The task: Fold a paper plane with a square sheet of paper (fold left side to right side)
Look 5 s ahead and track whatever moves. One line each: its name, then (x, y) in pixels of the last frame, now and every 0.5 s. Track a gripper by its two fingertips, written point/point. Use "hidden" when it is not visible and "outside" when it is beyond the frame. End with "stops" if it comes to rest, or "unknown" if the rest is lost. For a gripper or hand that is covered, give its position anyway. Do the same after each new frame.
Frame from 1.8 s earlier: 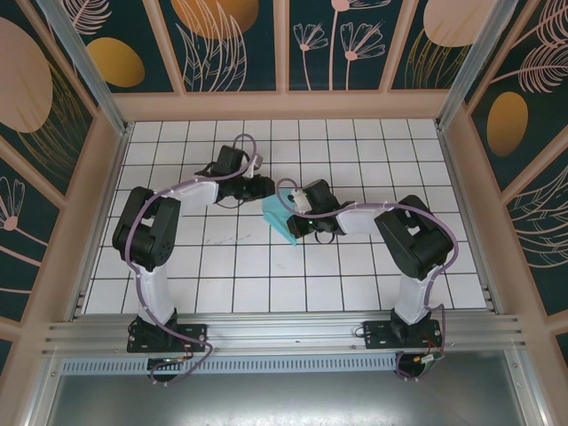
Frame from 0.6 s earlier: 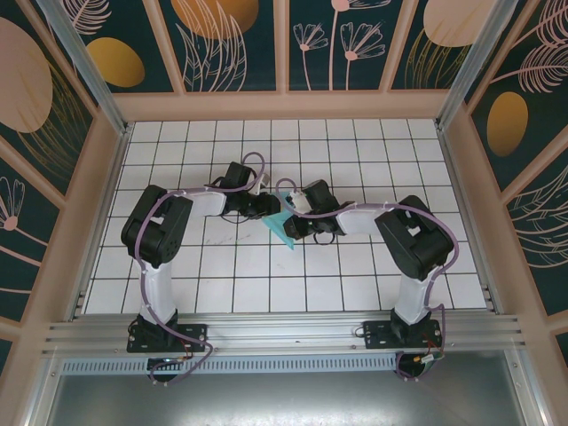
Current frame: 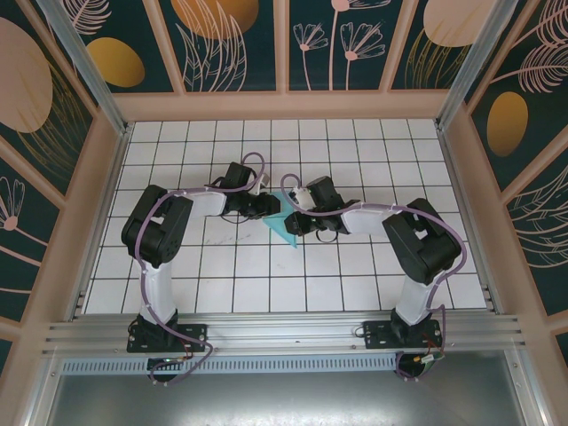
robot's left gripper: (275, 212)/(281, 210) (274, 212)/(280, 211) (274, 212)/(280, 211) (281, 196)/(287, 195) (280, 201)/(286, 200) (280, 201)/(286, 200) (280, 201)/(286, 200) (277, 190)/(284, 189) (282, 214)/(286, 213) (279, 221)/(283, 220) (276, 224)/(281, 223)

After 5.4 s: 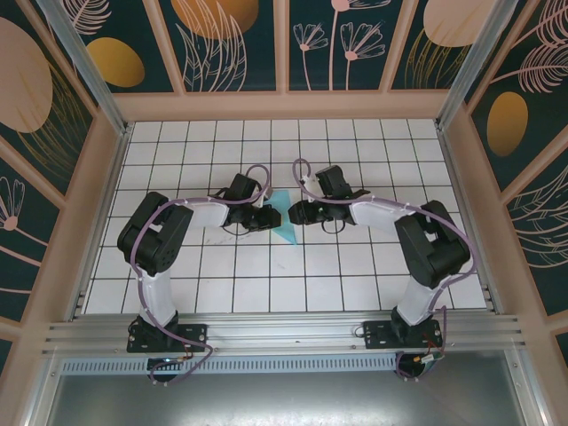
robot's right gripper: (290, 217)/(297, 216) (287, 237)/(288, 237) (285, 237)/(286, 237) (287, 241)/(289, 241) stops

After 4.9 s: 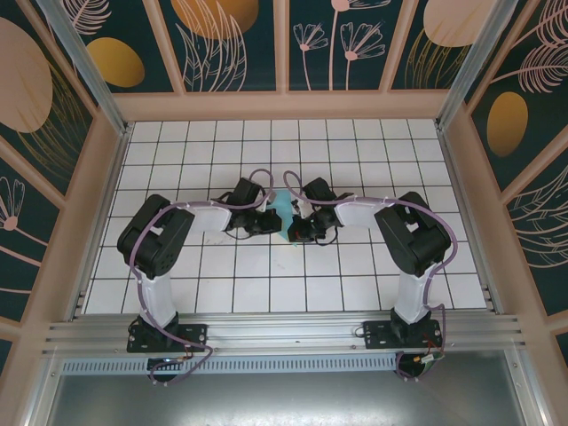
robot's left gripper: (279, 228)/(280, 227) (264, 214)/(265, 214) (252, 200)/(261, 198) (249, 221)/(260, 216) (258, 223)/(270, 218) (270, 216)/(277, 213) (273, 213)/(278, 211) (274, 210)/(279, 207) (270, 206)/(279, 202) (256, 200)/(264, 196) (268, 215)/(275, 211)
robot's right gripper: (291, 240)/(291, 240) (291, 240)/(291, 240) (290, 235)/(293, 236) (290, 215)/(302, 215) (293, 216)/(296, 216) (294, 215)/(300, 214) (285, 223)/(298, 217) (284, 233)/(295, 228) (288, 230)/(291, 228) (287, 232)/(288, 231) (286, 233)/(286, 233)

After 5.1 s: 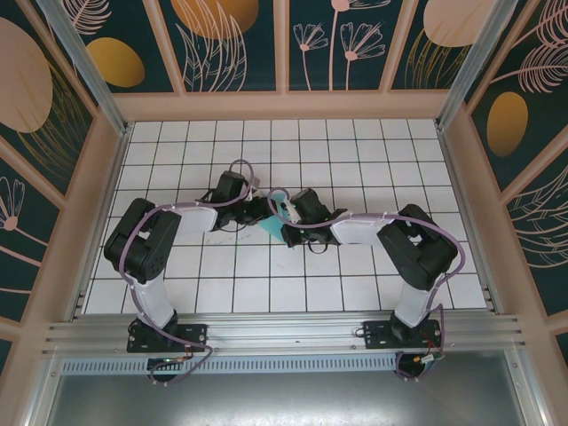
robot's right gripper: (285, 233)/(286, 233) (284, 233)/(286, 233) (284, 233)/(286, 232) (284, 231)/(285, 231) (283, 232)/(284, 232) (283, 232)/(283, 232) (281, 231)/(283, 231) (287, 219)/(293, 219) (286, 215)/(291, 216) (284, 217)/(287, 218) (285, 216)/(285, 217)

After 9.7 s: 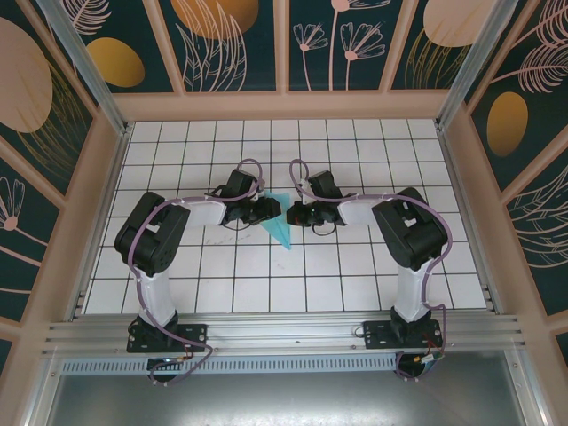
robot's right gripper: (287, 219)/(287, 219) (288, 220)/(288, 220) (287, 220)/(287, 220) (287, 220)/(287, 220) (286, 220)/(287, 220) (288, 212)/(294, 213) (278, 231)/(281, 232) (280, 238)/(282, 238) (281, 240)/(283, 240) (283, 244)/(286, 243) (290, 251)/(290, 250)

